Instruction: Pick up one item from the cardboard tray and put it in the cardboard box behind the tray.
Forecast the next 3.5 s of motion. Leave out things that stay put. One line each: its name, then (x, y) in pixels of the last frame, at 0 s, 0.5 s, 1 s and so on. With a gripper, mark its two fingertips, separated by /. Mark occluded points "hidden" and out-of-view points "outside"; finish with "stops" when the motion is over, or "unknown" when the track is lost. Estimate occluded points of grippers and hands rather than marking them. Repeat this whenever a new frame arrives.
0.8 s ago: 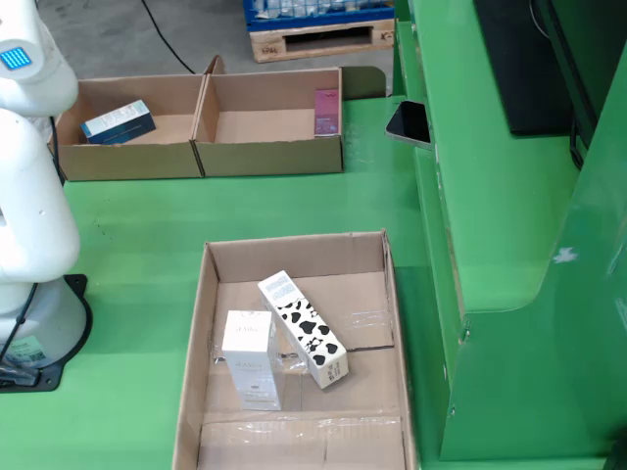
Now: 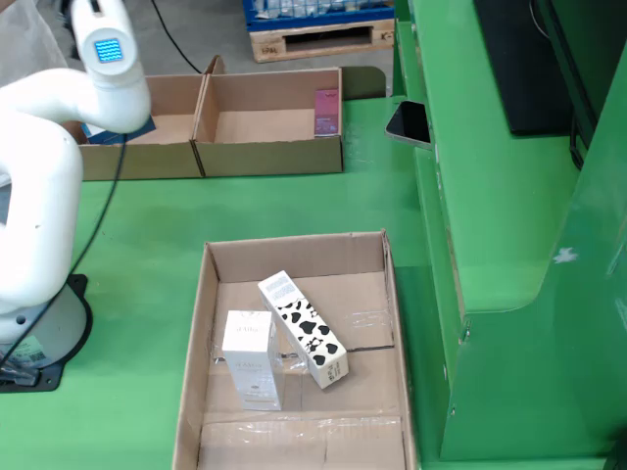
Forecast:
robot's right gripper: (74, 3)/outside (132, 40)/outside (188, 75)/(236, 14) (215, 84)/(269, 32) (209, 76)/(257, 22) (200, 72)/(238, 14) stops

